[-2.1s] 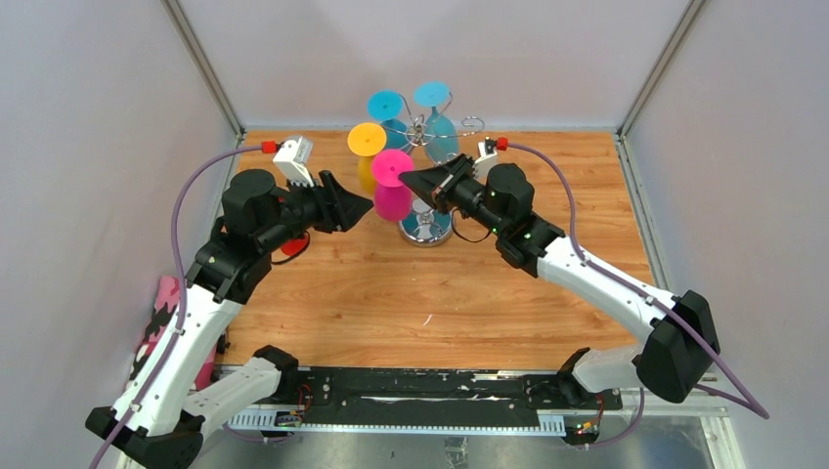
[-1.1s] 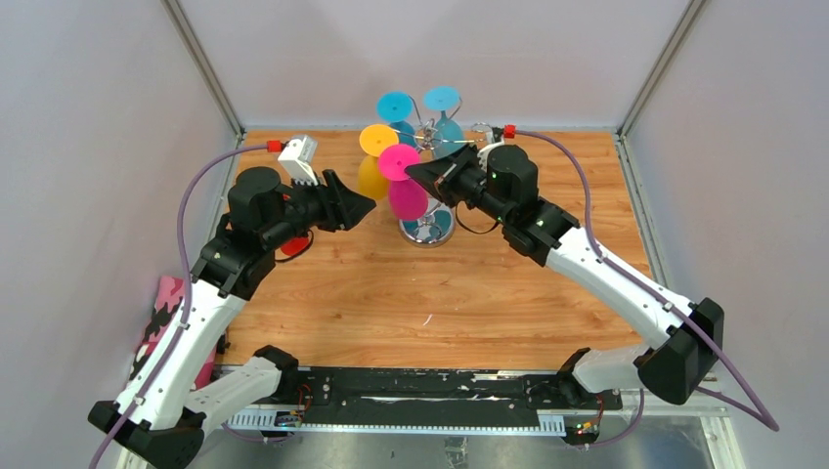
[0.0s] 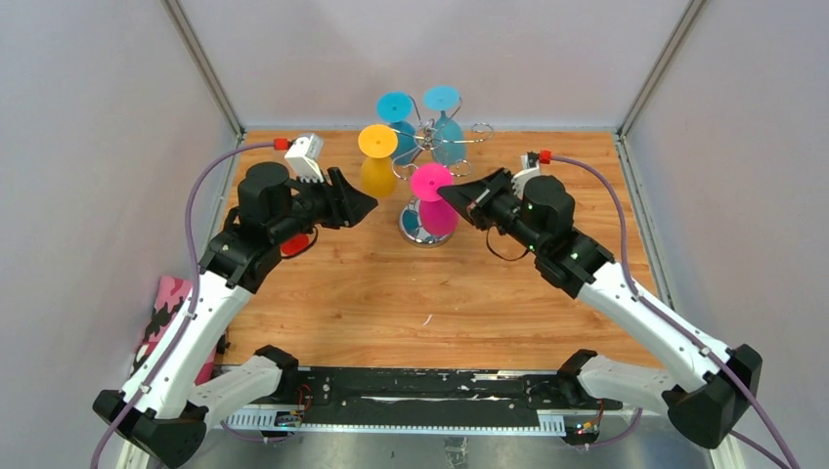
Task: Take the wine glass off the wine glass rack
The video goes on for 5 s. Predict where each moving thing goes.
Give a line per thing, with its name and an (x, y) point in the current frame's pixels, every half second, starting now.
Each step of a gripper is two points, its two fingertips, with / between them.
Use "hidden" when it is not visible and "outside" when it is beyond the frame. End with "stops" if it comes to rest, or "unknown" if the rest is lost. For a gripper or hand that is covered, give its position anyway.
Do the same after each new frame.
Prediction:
pink wine glass: (437, 206) (469, 175) (514, 108) (495, 113) (462, 126) (436, 143) (410, 160) (397, 159) (473, 87) (539, 171) (509, 219)
robot's left gripper: (362, 199)/(376, 200) (379, 192)/(394, 195) (464, 134)/(468, 143) (462, 125)/(452, 137) (458, 125)/(446, 138) (432, 138)/(420, 156) (386, 172)/(381, 179) (389, 172)/(388, 173) (472, 97)/(473, 98) (546, 178)/(547, 179) (516, 232)/(517, 232)
robot's right gripper: (441, 189)/(441, 189) (481, 180)/(481, 180) (524, 140)/(524, 140) (518, 148)/(518, 148) (477, 151)/(477, 151) (487, 171)/(487, 171) (480, 166)/(480, 166) (465, 160)/(465, 160) (603, 182)/(614, 184) (693, 203)/(716, 216) (687, 211)/(712, 225)

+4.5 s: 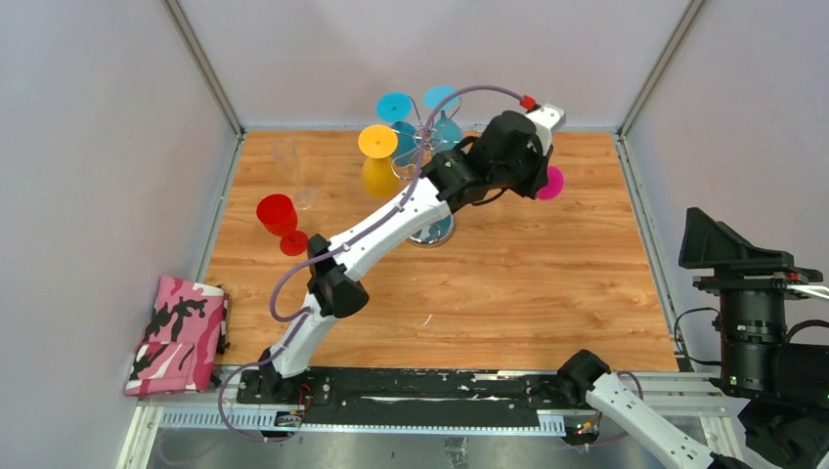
pink wine glass: (539, 171) (509, 219) (493, 253) stops
robot's left gripper: (545, 180)/(546, 180) (516, 233)/(516, 234) (501, 269)/(502, 270) (499, 273)/(501, 276) (489, 263)/(500, 278) (500, 234)/(511, 248) (398, 162)/(413, 168) (320, 144)/(331, 135) (356, 143)/(359, 133) (360, 143)/(363, 133) (352, 145)/(356, 136)
robot's right gripper: (694, 204)/(716, 217) (687, 211)/(711, 225) (675, 211)/(699, 224) (676, 212)/(699, 225) (670, 212)/(693, 225) (661, 212)/(684, 224) (637, 202)/(662, 212) (626, 197)/(651, 206) stops

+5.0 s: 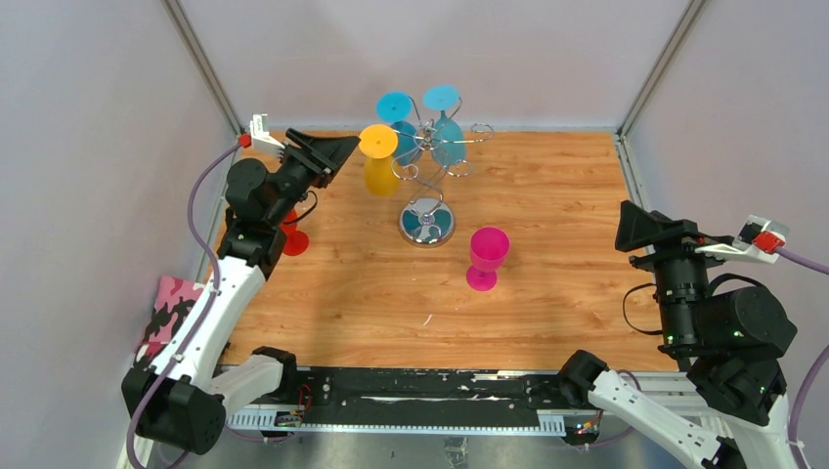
yellow wine glass: (380, 163) (382, 163) (378, 170) (374, 152) (381, 155) (382, 155) (375, 158) (381, 153) (363, 164) (386, 159) (476, 132)
robot's left gripper: (352, 146)/(357, 137) (361, 158)/(366, 148) (368, 148)/(373, 140) (374, 144)/(375, 143) (376, 144)/(376, 143) (369, 135)/(369, 134) (359, 137)/(359, 137) (375, 130)/(375, 129) (364, 149)/(364, 148) (342, 128)/(342, 127) (447, 136)/(447, 136)
robot's right gripper: (625, 198)/(650, 207) (626, 196)/(652, 206) (625, 196)/(651, 206) (626, 196)/(651, 206) (626, 197)/(651, 207) (626, 197)/(651, 207) (627, 197)/(654, 207) (628, 197)/(655, 208) (626, 197)/(652, 208) (581, 189)/(613, 195) (556, 170)/(592, 163)

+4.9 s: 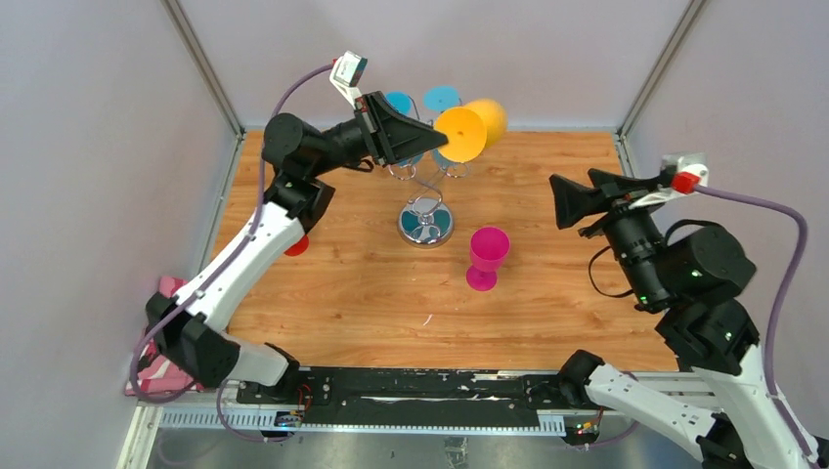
yellow wine glass: (477, 127) (471, 167) (455, 163) (427, 129) (432, 123) (435, 122) (438, 121) (449, 120) (470, 121) (503, 123) (532, 133)
robot's left gripper: (447, 135)/(447, 135) (411, 207)/(411, 208) (397, 206)/(397, 207) (380, 173)/(380, 173) (388, 160)/(388, 161) (387, 159)/(387, 160) (392, 157)/(392, 158) (393, 139)/(392, 140) (400, 129)/(400, 130) (381, 102)/(375, 113) (348, 27)/(348, 27)
robot's right gripper: (551, 173)/(586, 167) (516, 164)/(550, 146) (509, 149)/(539, 117) (501, 91)/(508, 83) (507, 88)/(501, 75) (495, 90)/(487, 84) (466, 110)/(454, 103) (474, 116)/(466, 112) (476, 127)/(476, 127) (495, 133)/(495, 133) (569, 102)/(569, 102)

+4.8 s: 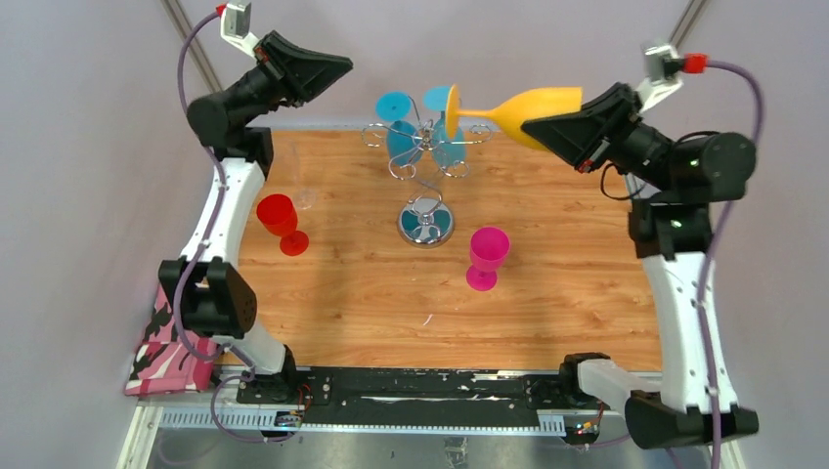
yellow wine glass: (526, 118) (538, 149) (550, 181) (560, 205) stops
robot's left gripper: (349, 60)/(349, 60) (318, 69)/(318, 69) (322, 112)/(323, 112) (326, 113)/(326, 112) (330, 111)/(330, 111) (338, 110)/(342, 110) (363, 105)/(369, 98) (370, 98)/(374, 92) (387, 106)/(391, 100) (380, 104)/(387, 99) (364, 111)/(374, 106)
robot's right gripper: (525, 120)/(525, 120) (566, 141)/(566, 141) (552, 196)/(552, 196) (548, 197)/(548, 197) (548, 196)/(553, 197) (548, 181)/(562, 182) (566, 150)/(591, 154) (560, 153)/(585, 156) stops

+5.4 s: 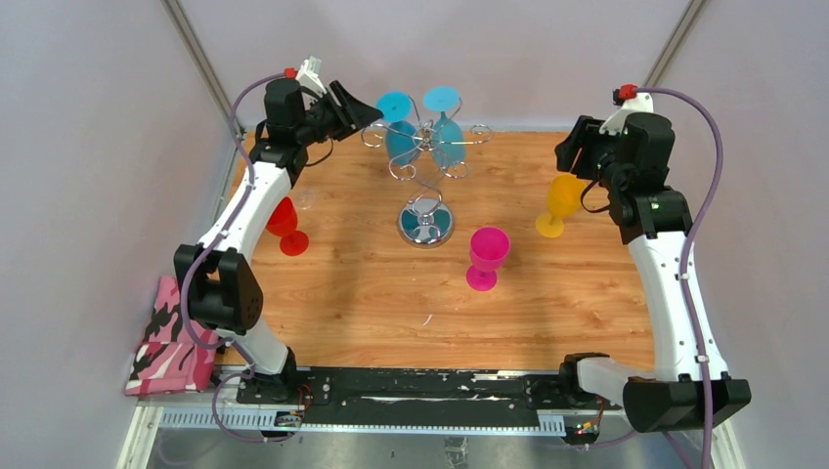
blue wine glass: (400, 132) (402, 132) (401, 132) (401, 131) (401, 130) (401, 123) (398, 115) (409, 121) (402, 134) (376, 127) (362, 82)
robot's left gripper: (372, 119)/(381, 113) (380, 115)/(385, 111) (384, 111)/(384, 111) (384, 110)/(384, 110) (381, 111)/(381, 111) (377, 107)/(377, 107) (375, 96)/(375, 96) (391, 95)/(391, 95) (382, 121)/(382, 121) (354, 112)/(354, 112) (336, 73)/(336, 73)
robot's right gripper: (559, 147)/(583, 150) (559, 146)/(583, 149) (558, 147)/(581, 150) (554, 149)/(577, 152) (552, 149)/(574, 152) (551, 149)/(574, 151) (551, 149)/(573, 152) (551, 150)/(573, 152) (549, 149)/(571, 151) stops

